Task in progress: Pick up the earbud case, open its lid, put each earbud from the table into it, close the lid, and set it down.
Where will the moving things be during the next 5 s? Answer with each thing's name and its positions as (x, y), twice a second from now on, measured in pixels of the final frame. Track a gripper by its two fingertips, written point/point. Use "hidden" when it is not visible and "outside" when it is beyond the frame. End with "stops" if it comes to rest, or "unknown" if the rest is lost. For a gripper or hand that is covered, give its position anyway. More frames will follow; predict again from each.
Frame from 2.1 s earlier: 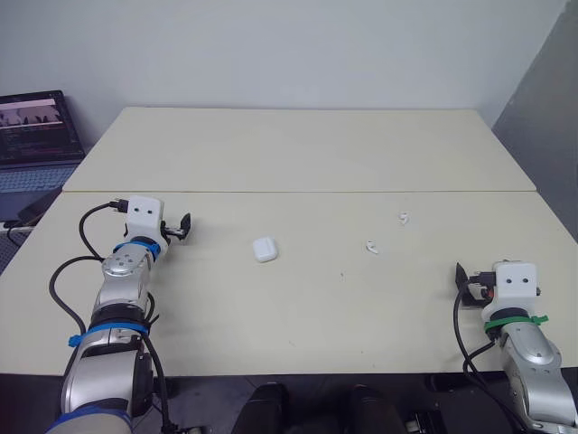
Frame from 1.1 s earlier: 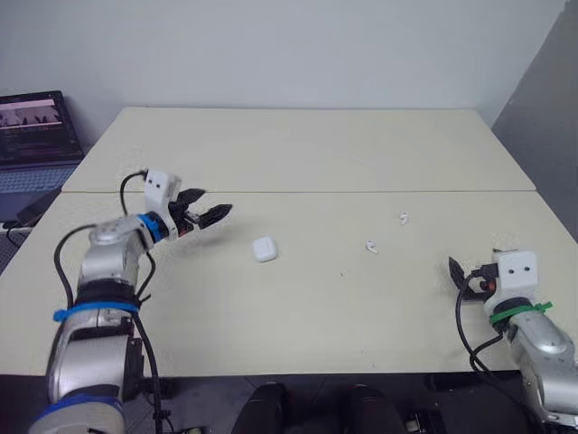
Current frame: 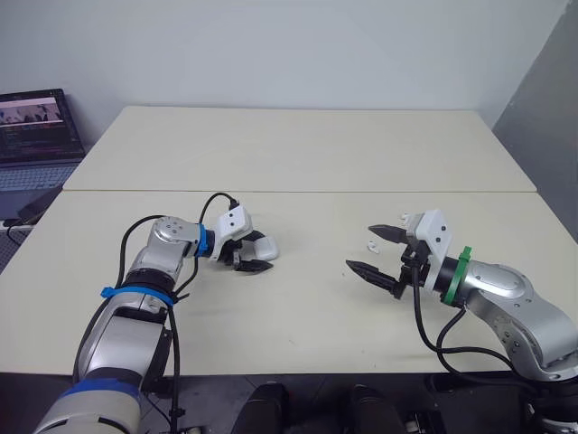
white earbud case: (265, 250) (303, 234) (331, 222) (336, 228) (343, 231) (359, 237) (343, 242) (339, 238) (334, 235) stops
left gripper: (274, 266)/(267, 238) (309, 250)/(305, 220) (335, 240)/(338, 203) (339, 243)/(343, 211) (340, 246)/(345, 210) (333, 245)/(340, 203) (331, 240)/(340, 218) (331, 240)/(339, 222) (332, 240)/(337, 227) stops
right gripper: (345, 260)/(368, 228) (343, 261)/(367, 233) (321, 241)/(342, 224) (313, 238)/(338, 222) (327, 237)/(340, 228) (344, 243)/(355, 235) (333, 249)/(343, 239) (330, 246)/(339, 236) (327, 243)/(336, 232) (324, 244)/(337, 230) (320, 249)/(342, 226)

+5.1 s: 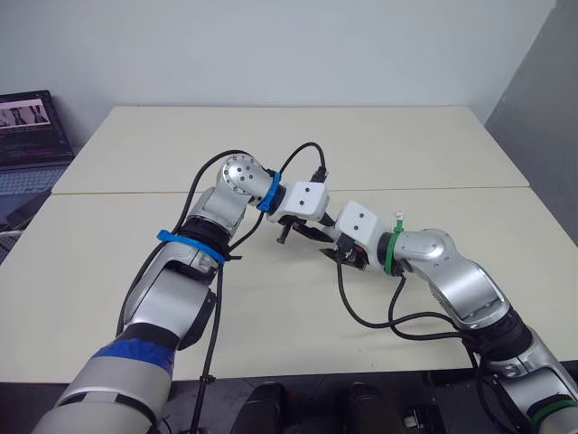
white earbud case: (332, 232) (339, 228) (344, 221) (346, 212) (308, 163) (295, 167) (295, 167) (297, 169) (301, 176) (298, 181) (297, 183)
white earbud: hidden hidden hidden (368, 246) hidden (371, 247) (371, 247) (372, 247) hidden (486, 316) (497, 320)
white earbud: (399, 215) hidden hidden (399, 215) hidden (404, 218) (404, 218) hidden (413, 220) stops
left gripper: (334, 241)/(338, 227) (339, 234)/(339, 222) (343, 227)/(341, 217) (347, 220)/(343, 211) (313, 171)/(303, 165) (302, 174)/(291, 168) (303, 175)/(292, 169) (304, 176)/(293, 171) (307, 183)/(297, 178) (305, 189)/(294, 184) (304, 191)/(293, 186)
right gripper: (319, 250)/(343, 225) (337, 236)/(364, 205) (350, 222)/(378, 190) (354, 209)/(385, 181) (355, 249)/(387, 229) (344, 259)/(376, 239) (355, 253)/(378, 240) (373, 255)/(384, 248) (432, 296)/(437, 289) (474, 321)/(478, 310) (484, 326)/(489, 309)

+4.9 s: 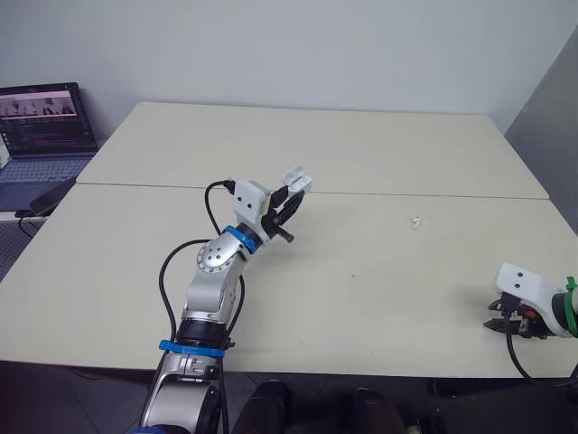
white earbud case: (297, 183) (296, 184) (296, 184) (298, 184) (303, 186) (321, 190) (329, 185) (335, 181) (334, 182) (333, 185) (330, 185)
white earbud: (498, 319) (495, 321) (492, 320) (489, 318) (459, 287) (362, 172) (344, 172) (330, 173) (333, 178) (329, 181) (326, 185)
left gripper: (304, 191)/(294, 185) (303, 192)/(292, 186) (303, 192)/(292, 186) (305, 193)/(295, 187) (310, 194)/(299, 188) (327, 199)/(317, 192) (334, 194)/(324, 187) (340, 191)/(330, 183) (339, 193)/(329, 185) (337, 196)/(328, 187) (335, 196)/(325, 188)
right gripper: (482, 325)/(488, 307) (486, 328)/(491, 313) (485, 327)/(490, 314) (482, 325)/(488, 314) (452, 292)/(459, 284) (354, 174)/(365, 168) (337, 173)/(348, 169) (324, 174)/(336, 170) (326, 179)/(338, 174) (331, 184)/(344, 180) (367, 196)/(381, 193)

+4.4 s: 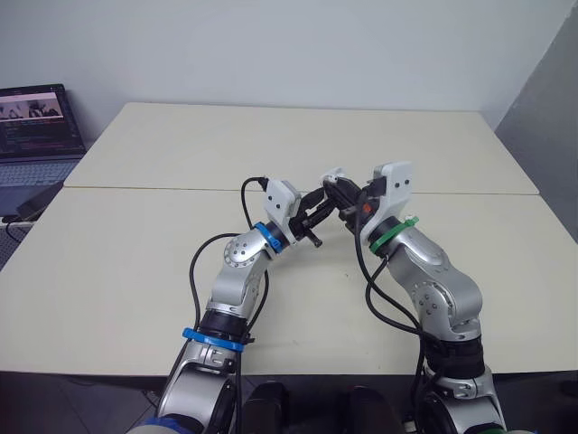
white earbud case: (333, 184) (330, 185) (328, 186) (325, 187) (322, 190) (319, 188) (317, 189) (315, 195) (317, 197) stops
white earbud: (330, 181) (327, 184) (324, 187) (321, 190) (318, 192) (315, 191) (314, 192) (312, 198) (313, 200) stops
white earbud: (408, 220) (406, 219) (405, 218) (404, 218) (404, 218) (404, 218) hidden (430, 256) (478, 301) (497, 320) hidden
left gripper: (338, 196)/(329, 187) (335, 196)/(326, 188) (333, 196)/(323, 189) (330, 197)/(320, 190) (327, 199)/(317, 192) (325, 197)/(314, 191) (324, 198)/(313, 192) (322, 204)/(311, 198) (324, 205)/(312, 200) stops
right gripper: (323, 182)/(336, 177) (359, 194)/(374, 190) (396, 206)/(412, 203) (412, 213)/(430, 210) (402, 213)/(419, 209) (401, 217)/(415, 214) (407, 225)/(414, 221) (420, 259)/(425, 249) (463, 306)/(468, 284) (485, 331)/(490, 304) (485, 327)/(488, 311)

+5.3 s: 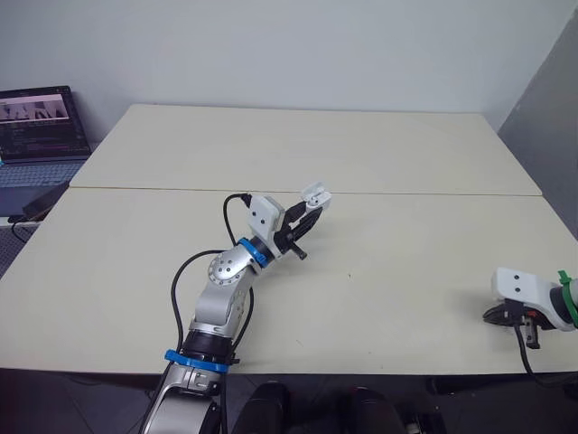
white earbud case: (316, 199) (317, 200) (319, 201) (319, 202) (318, 202) (322, 200) (330, 195) (335, 192) (337, 195) (335, 195) (346, 209)
white earbud: (312, 202) (314, 203) (315, 204) (316, 205) (315, 205) (319, 202) (326, 197) (332, 195) (333, 198) (330, 197) (341, 210)
white earbud: hidden hidden hidden (504, 322) (504, 320) (461, 279) (388, 211) (346, 174) (347, 182) (342, 190) (354, 206)
left gripper: (322, 207)/(312, 202) (324, 208)/(313, 203) (325, 210)/(314, 204) (326, 211)/(315, 205) (325, 211)/(314, 205) (329, 209)/(318, 202) (336, 204)/(325, 197) (342, 202)/(331, 195) (344, 204)/(332, 197) (341, 205)/(329, 198) (349, 219)/(339, 210)
right gripper: (483, 319)/(483, 315) (487, 323)/(493, 312) (491, 326)/(503, 310) (494, 327)/(507, 310) (496, 324)/(503, 313) (453, 281)/(459, 274) (381, 212)/(390, 206) (339, 174)/(349, 167) (340, 182)/(349, 175) (345, 192)/(359, 182) (377, 189)/(382, 184)

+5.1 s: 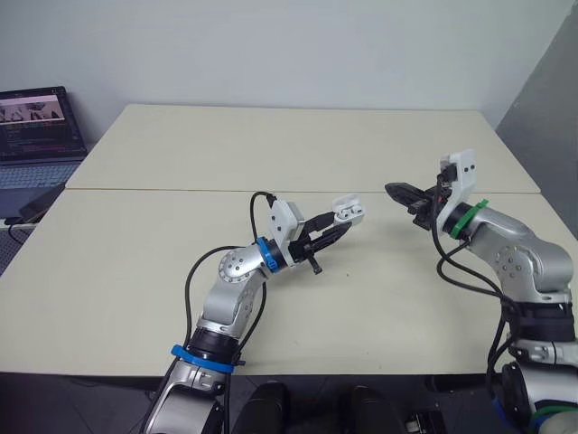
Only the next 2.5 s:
white earbud case: (349, 212) (352, 222) (350, 233) (345, 246) (342, 267) (336, 266)
left gripper: (351, 222)/(341, 213) (355, 233)/(345, 223) (352, 238)/(344, 228) (347, 251)/(340, 242) (338, 269)/(328, 260) (295, 265)/(275, 250)
right gripper: (385, 188)/(387, 184) (348, 200)/(351, 196) (348, 216)/(350, 212) (374, 240)/(386, 216) (384, 278)/(405, 239) (390, 278)/(413, 240)

